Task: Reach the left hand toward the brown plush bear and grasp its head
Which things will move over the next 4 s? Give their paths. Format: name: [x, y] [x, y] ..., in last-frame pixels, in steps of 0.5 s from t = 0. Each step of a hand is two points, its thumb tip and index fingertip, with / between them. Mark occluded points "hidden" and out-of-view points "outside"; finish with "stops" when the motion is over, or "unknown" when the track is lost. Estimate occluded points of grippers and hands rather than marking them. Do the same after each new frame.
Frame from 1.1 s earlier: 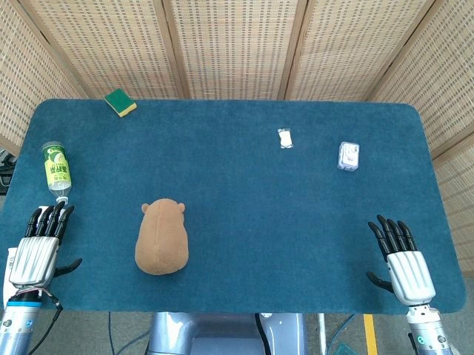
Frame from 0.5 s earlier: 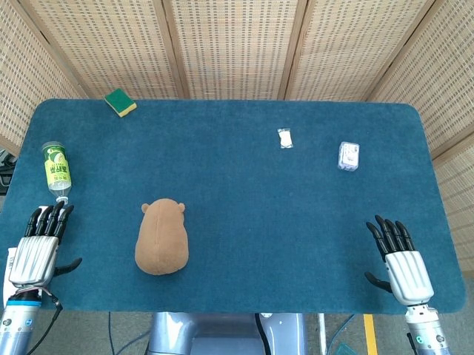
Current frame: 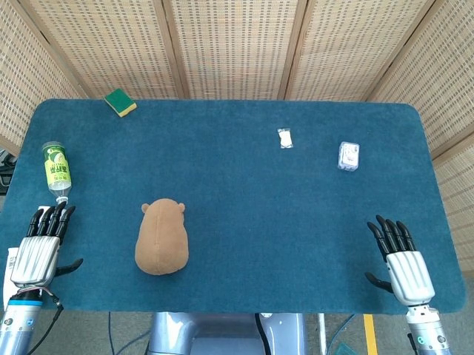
left robot hand: [82, 260]/[75, 207] [86, 258]/[77, 205] [96, 241]/[91, 197] [110, 218]/[111, 193] [125, 213]/[126, 197] [136, 212]/[137, 199] [142, 212]/[143, 201] [145, 212]/[147, 203] [148, 211]/[149, 205]

